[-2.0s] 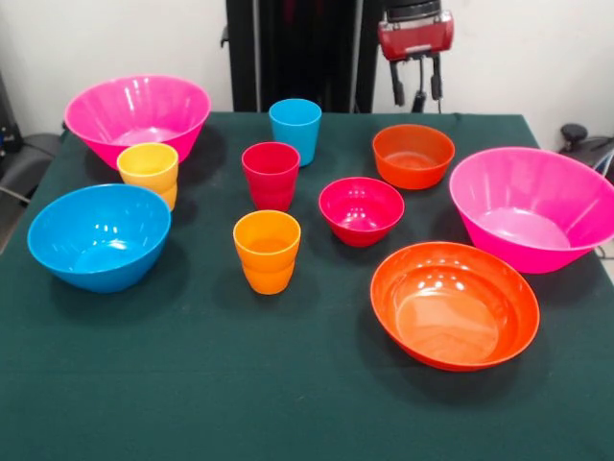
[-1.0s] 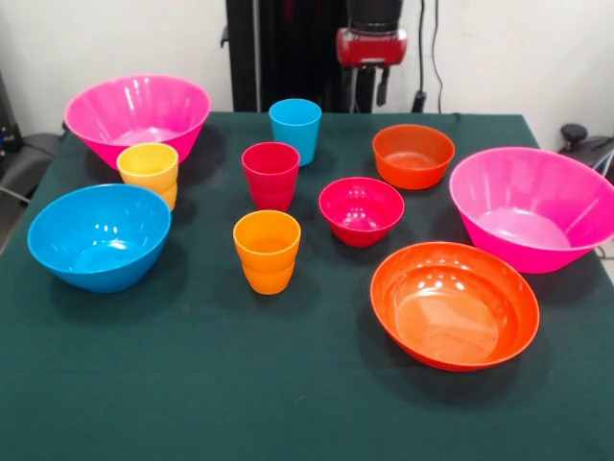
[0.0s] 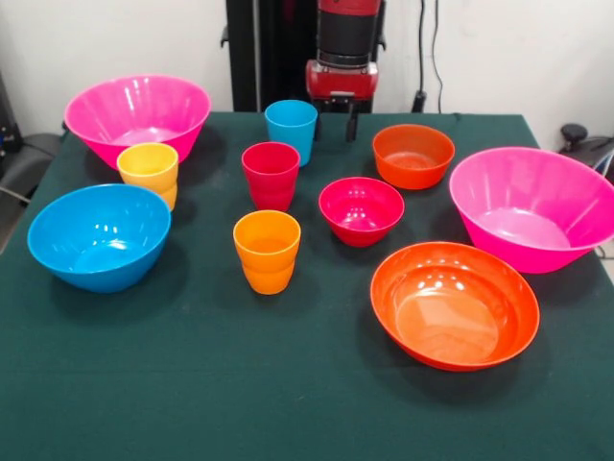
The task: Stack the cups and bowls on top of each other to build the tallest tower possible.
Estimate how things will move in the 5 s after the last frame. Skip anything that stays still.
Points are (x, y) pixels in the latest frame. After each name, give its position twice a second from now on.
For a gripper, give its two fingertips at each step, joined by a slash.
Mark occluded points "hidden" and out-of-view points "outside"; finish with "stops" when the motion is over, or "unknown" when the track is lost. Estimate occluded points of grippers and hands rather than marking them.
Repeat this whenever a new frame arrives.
robot gripper: (316, 140)/(350, 141) (328, 137)/(363, 137) (325, 108)/(361, 109) (310, 66)/(347, 69) (307, 53)/(346, 56) (325, 71)/(363, 72) (321, 91)/(356, 91) (304, 86)/(341, 87) (295, 82)/(332, 85) (290, 94)/(325, 97) (287, 117)/(322, 121)

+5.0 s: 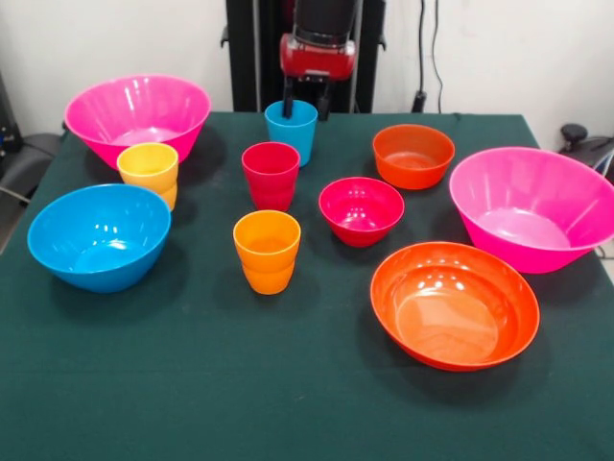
blue cup: (292, 132) (291, 131) (288, 128) (293, 118) (341, 87) (385, 78) (406, 85) (411, 102) (405, 114) (405, 114) (422, 116)
small orange bowl: (413, 157) (413, 157) (413, 157) (413, 157) (413, 157) (413, 157) (413, 152) (412, 140) (407, 121) (407, 121) (413, 135)
robot gripper: (287, 117)/(322, 121) (287, 137)/(321, 142) (294, 138)/(316, 142) (311, 134)/(318, 136) (357, 105)/(365, 108) (403, 93)/(410, 95) (423, 100)/(430, 102) (428, 117)/(435, 119) (422, 129)/(429, 131) (422, 129)/(429, 131) (441, 131)/(449, 133)

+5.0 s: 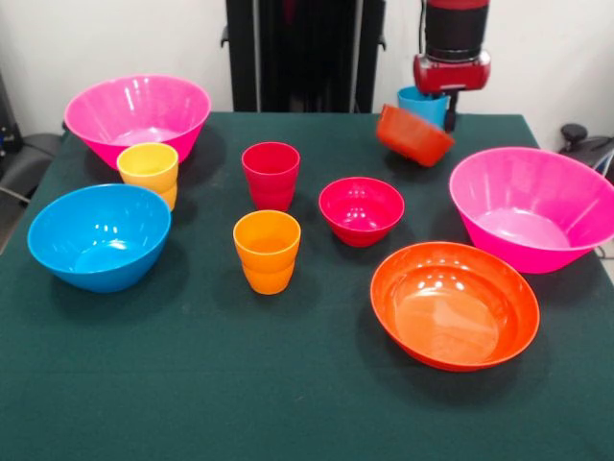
blue cup: (422, 116) (449, 130) (468, 135) (398, 128) (365, 81) (370, 55) (388, 45) (368, 31) (366, 25) (394, 27) (398, 23)
small orange bowl: (413, 135) (417, 130) (414, 133) (405, 123) stops
robot gripper: (441, 131)/(449, 133) (470, 142)/(478, 144) (488, 150)/(496, 152) (413, 142)/(421, 145) (382, 100)/(389, 102) (391, 75)/(397, 77) (407, 64)/(414, 66) (384, 51)/(391, 53) (381, 43)/(387, 45) (410, 45)/(415, 47) (412, 40)/(417, 42)

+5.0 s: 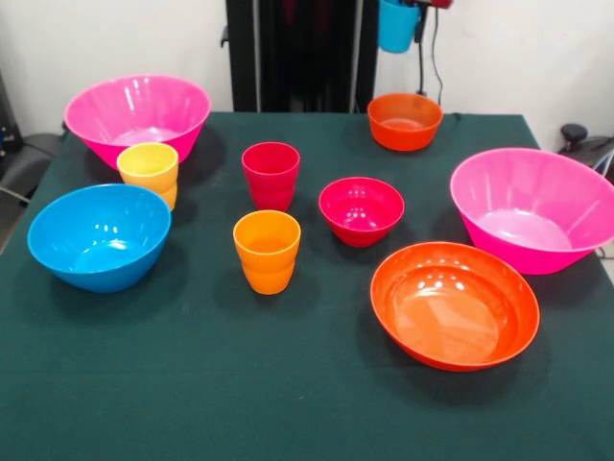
blue cup: (398, 23) (388, 35) (387, 43) (390, 54) (395, 72) (399, 89) (402, 93) (411, 58) (419, 10) (421, 5) (429, 19)
robot gripper: (412, 40)/(417, 42) (401, 53)/(407, 55) (399, 62)/(405, 63) (403, 70)/(409, 72) (409, 88)/(415, 90) (413, 104)/(419, 106) (416, 108)/(422, 110) (425, 75)/(431, 76) (433, 24)/(439, 26) (436, 16)/(442, 18) (444, 36)/(450, 38)

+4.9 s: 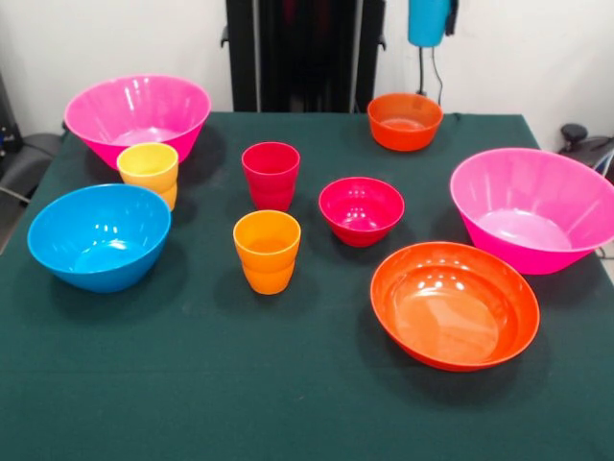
blue cup: (429, 16) (431, 32) (429, 47) (420, 64) (411, 73) (405, 81) (424, 81) (440, 89) (416, 95) (401, 79) (394, 76)
small orange bowl: (405, 122) (405, 122) (405, 122) (407, 114) (409, 106) (408, 104) (411, 123) stops
robot gripper: (443, 34)/(450, 36) (446, 48)/(452, 50) (445, 63)/(451, 65) (433, 81)/(440, 83) (425, 89)/(432, 91) (420, 97)/(427, 99) (442, 96)/(449, 98) (460, 104)/(468, 106) (433, 113)/(439, 115) (417, 98)/(423, 101) (409, 97)/(416, 100)

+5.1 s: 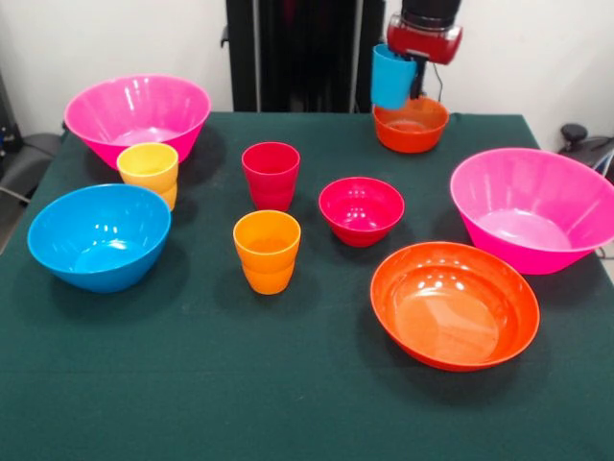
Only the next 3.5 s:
blue cup: (393, 76) (390, 83) (400, 85) (413, 90) (408, 106) (382, 109) (359, 99) (348, 139)
small orange bowl: (411, 123) (393, 96) (393, 90) (385, 98) hidden hidden hidden hidden
robot gripper: (408, 97)/(414, 100) (403, 106)/(410, 109) (414, 105)/(421, 108) (429, 109)/(436, 110) (425, 124)/(431, 127) (398, 128)/(406, 131) (373, 120)/(380, 123) (349, 133)/(387, 138)

